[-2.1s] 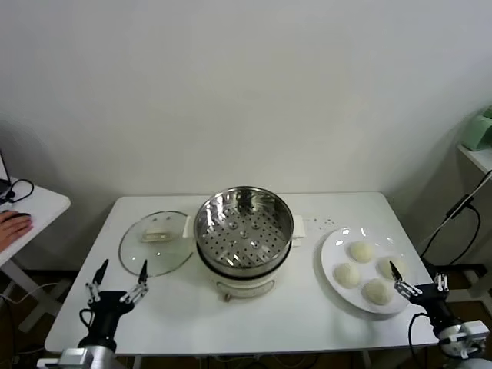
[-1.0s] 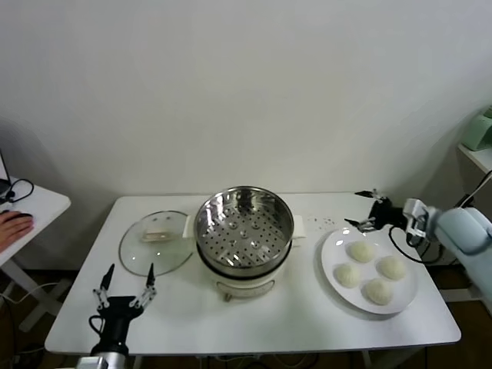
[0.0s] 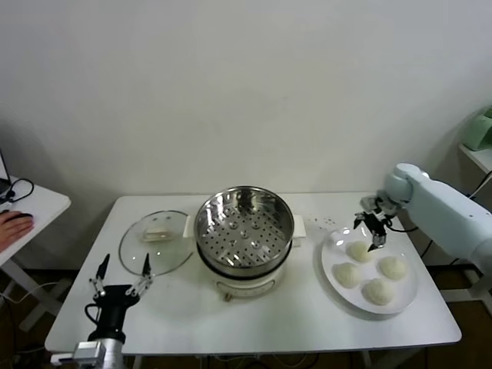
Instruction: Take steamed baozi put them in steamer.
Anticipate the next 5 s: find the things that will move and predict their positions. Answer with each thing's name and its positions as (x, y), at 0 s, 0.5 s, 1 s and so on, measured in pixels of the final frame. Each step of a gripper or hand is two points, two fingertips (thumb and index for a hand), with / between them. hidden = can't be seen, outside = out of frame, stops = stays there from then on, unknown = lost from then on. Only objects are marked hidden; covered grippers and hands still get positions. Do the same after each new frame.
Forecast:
white steamed baozi: (361, 251) (361, 251) (360, 252) (356, 243) (347, 208) (299, 183) (266, 186) (248, 206) (248, 216) stops
robot's right gripper: (356, 235)/(370, 257) (355, 244)/(369, 266) (356, 244)/(369, 264) (355, 238)/(366, 256) (330, 189)/(348, 204) (277, 169)/(301, 176) (239, 193)/(263, 194) (237, 212)/(261, 213) (234, 219)/(261, 220) (245, 198)/(274, 200) (304, 178)/(328, 198)

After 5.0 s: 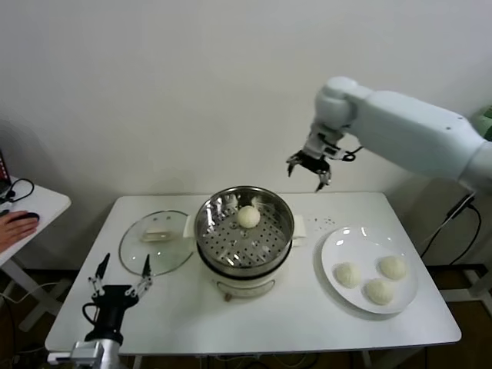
white steamed baozi: (347, 274) (347, 274) (347, 274) (347, 274) (346, 274) (344, 266) (331, 229) (289, 192) (242, 202) (228, 225) (225, 233)
robot's left gripper: (108, 253)/(147, 254) (109, 251)/(149, 252) (109, 254)/(148, 255) (108, 257)/(147, 258) (109, 257)/(148, 258) (109, 256)/(148, 257) (109, 254)/(149, 255) (116, 245)/(156, 248) (112, 244)/(152, 248) stops
robot's right gripper: (304, 178)/(328, 198) (336, 216)/(351, 240) (342, 253)/(357, 278) (342, 263)/(356, 289) (342, 266)/(354, 288) (341, 261)/(352, 283) (329, 211)/(337, 232) (276, 176)/(283, 197) (231, 200)/(238, 221) (223, 225)/(230, 245) (220, 231)/(227, 251)

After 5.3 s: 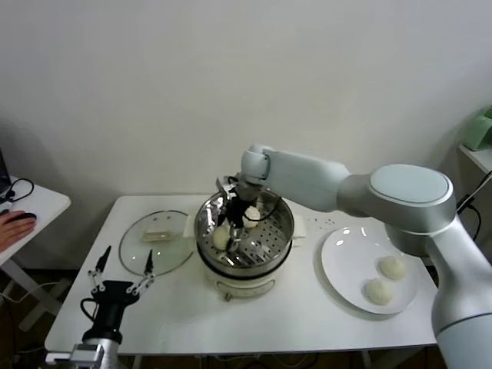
white steamed baozi: (378, 291) (378, 291) (378, 291) (378, 291) (378, 291) (377, 290) (376, 289) (357, 258) (324, 206) (277, 200) (251, 238)
robot's left gripper: (109, 246)/(150, 250) (109, 245)/(150, 248) (113, 241)/(153, 244) (131, 241)/(169, 248) (133, 250)/(170, 257) (130, 250)/(167, 257) (128, 248)/(166, 255) (128, 247)/(166, 254) (130, 246)/(168, 254) (130, 247)/(168, 255) (134, 250)/(171, 260)
robot's right gripper: (219, 228)/(228, 251) (235, 209)/(248, 232) (308, 196)/(326, 221) (362, 244)/(380, 272) (380, 273)/(400, 300) (370, 280)/(389, 307) (368, 281)/(384, 303) (362, 270)/(377, 289) (320, 196)/(342, 208) (257, 206)/(283, 204) (235, 249)/(259, 241)

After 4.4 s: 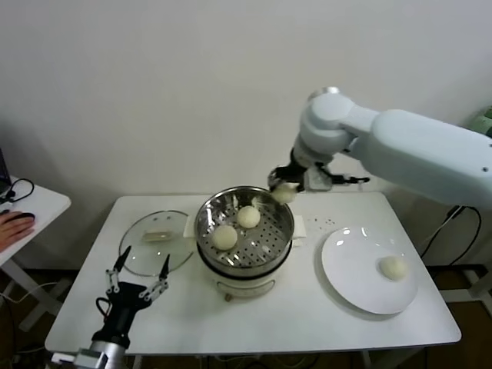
white steamed baozi: (284, 191) (252, 235) (248, 248) (251, 252) stops
robot's left gripper: (130, 246)/(168, 254) (133, 250)/(170, 259) (139, 253)/(175, 264) (141, 252)/(177, 262) (142, 250)/(178, 261) (141, 249)/(177, 260) (138, 243)/(174, 253) (139, 235)/(176, 245) (141, 233)/(178, 243) (137, 232)/(175, 242) (136, 234)/(174, 244)
robot's right gripper: (267, 196)/(294, 196) (238, 243)/(262, 237) (234, 255)/(257, 246) (239, 260)/(262, 250) (243, 264)/(266, 253) (239, 257)/(267, 245) (244, 230)/(274, 224) (290, 199)/(317, 218) (366, 216)/(382, 242) (393, 246)/(406, 273) (388, 253)/(400, 279)

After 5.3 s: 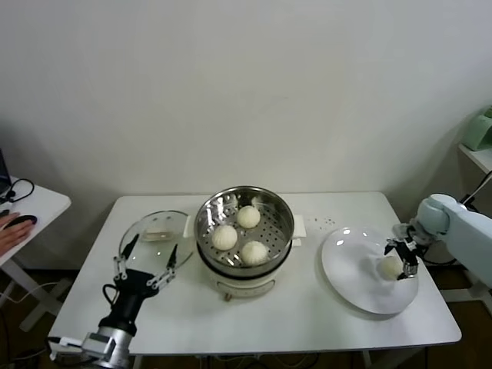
white steamed baozi: (392, 268) (390, 261) (387, 255) (354, 202) (297, 187) (276, 210) (271, 224) (276, 228) (277, 230) stops
dark blue computer mouse: (19, 228) (16, 228) (12, 228) (3, 230) stops
human hand: (19, 214)/(32, 222) (17, 215)/(29, 223) (15, 216)/(26, 224) (0, 221)/(4, 231) outside outside outside outside outside outside outside
robot's left gripper: (137, 235)/(175, 244) (137, 235)/(175, 244) (138, 234)/(176, 244) (142, 232)/(180, 242) (147, 229)/(184, 241) (147, 228)/(184, 240) (147, 227)/(184, 239) (150, 228)/(187, 240) (151, 228)/(188, 240) (152, 227)/(189, 239) (144, 224)/(182, 234)
robot's right gripper: (387, 256)/(399, 282) (389, 261)/(397, 277) (387, 250)/(393, 267) (356, 200)/(360, 216) (299, 183)/(301, 198) (267, 204)/(269, 218) (270, 221)/(273, 236) (277, 224)/(281, 238) (275, 218)/(280, 239) (269, 203)/(274, 227) (271, 185)/(274, 211)

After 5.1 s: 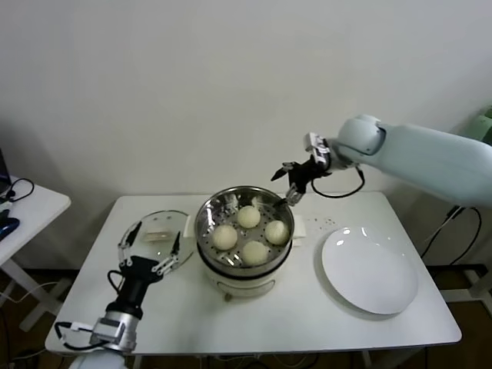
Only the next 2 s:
robot's left gripper: (142, 223)/(179, 233) (134, 219)/(173, 227) (127, 218)/(167, 224) (122, 221)/(162, 225) (125, 226)/(163, 231)
robot's right gripper: (272, 183)/(274, 210) (290, 174)/(284, 202) (307, 172)/(290, 197) (323, 195)/(298, 213) (348, 237)/(318, 247)

